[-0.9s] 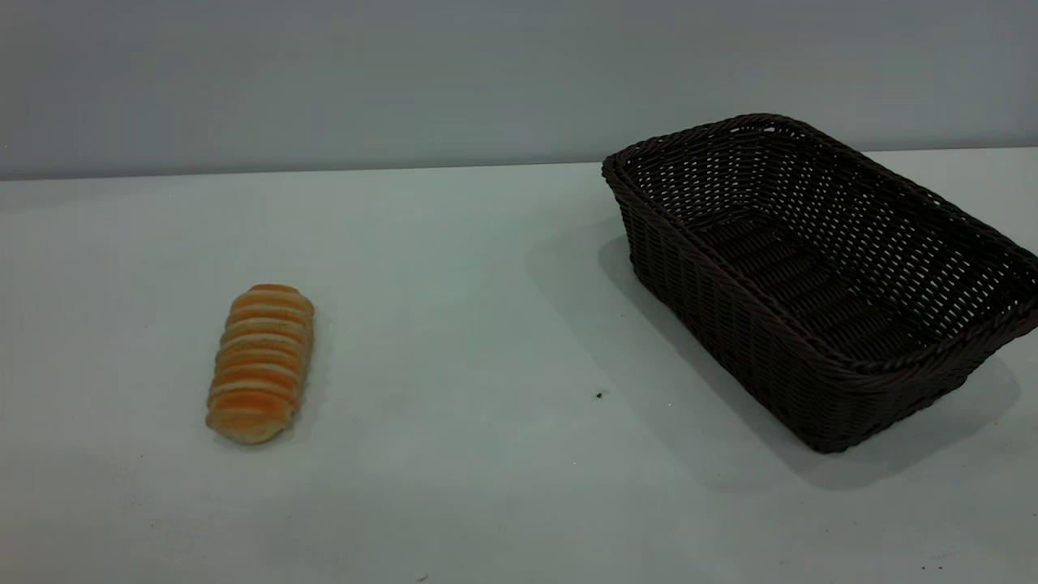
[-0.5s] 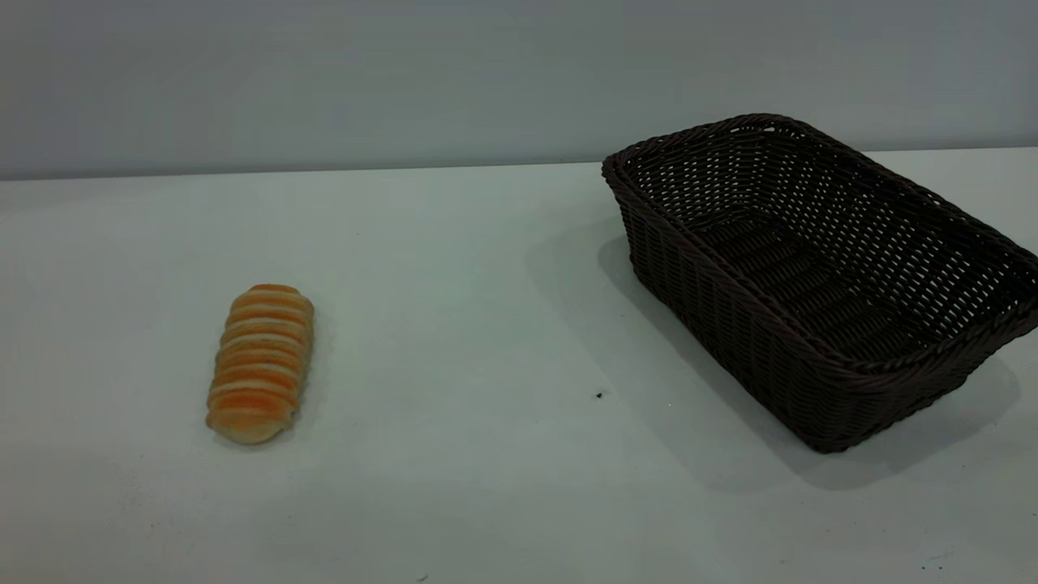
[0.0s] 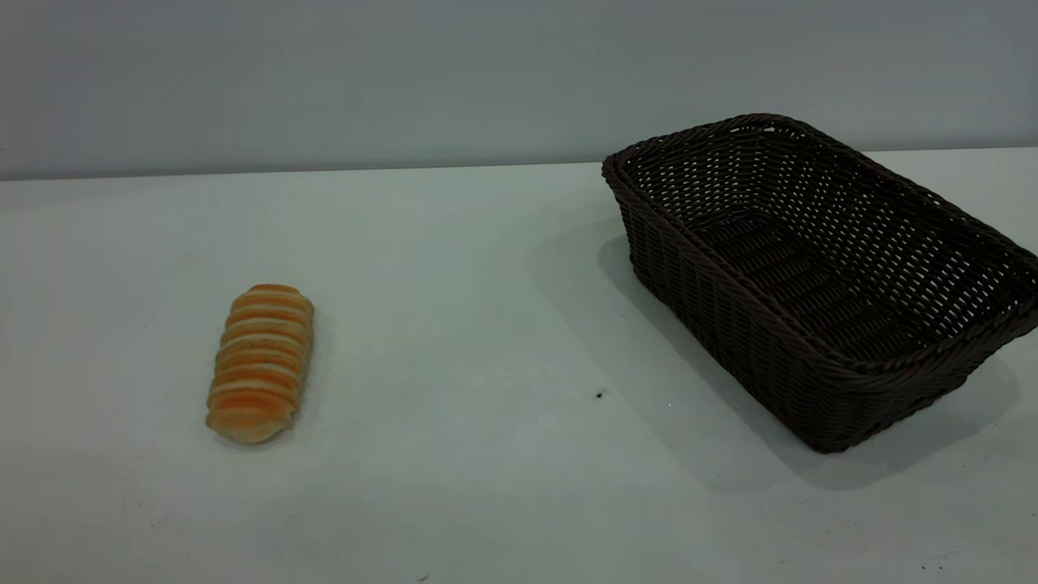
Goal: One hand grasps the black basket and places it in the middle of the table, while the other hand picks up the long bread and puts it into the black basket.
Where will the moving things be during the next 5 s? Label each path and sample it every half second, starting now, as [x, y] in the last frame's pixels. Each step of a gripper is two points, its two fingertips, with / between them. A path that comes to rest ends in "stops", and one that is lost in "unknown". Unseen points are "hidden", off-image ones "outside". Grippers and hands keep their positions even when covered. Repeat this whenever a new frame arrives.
black wicker basket: [819, 279] [819, 279] [819, 279] [819, 279] [819, 279] [817, 276] [750, 248] [663, 256] [622, 299] stops
robot's left gripper: outside outside outside outside outside outside outside outside outside [103, 270]/[180, 270] [182, 388]/[251, 390]
robot's right gripper: outside outside outside outside [944, 283]/[1027, 339] [922, 354]/[986, 408] [916, 355]/[927, 363] [797, 235]/[808, 237] [757, 288]/[773, 290] [826, 154]/[889, 146] outside

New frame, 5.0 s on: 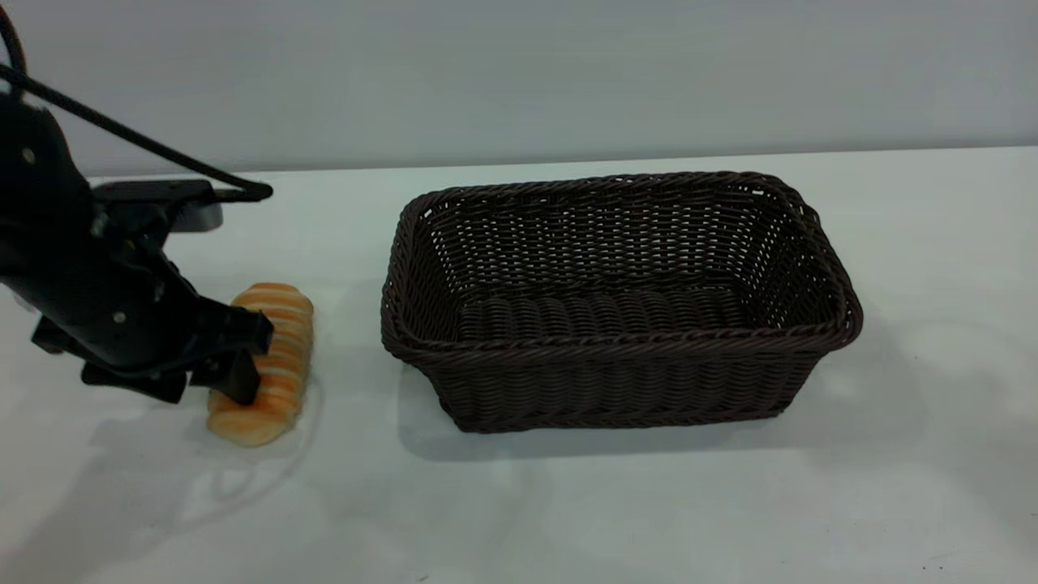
long ridged bread: [261, 363] [255, 349] [240, 289] [395, 133] [543, 246] [598, 318] stops
robot's left gripper: [182, 388]/[251, 390] [216, 380]/[240, 380] [216, 315]/[221, 315] [315, 140]/[320, 141] [560, 304]/[564, 307] [532, 253]/[581, 287] outside outside outside outside outside

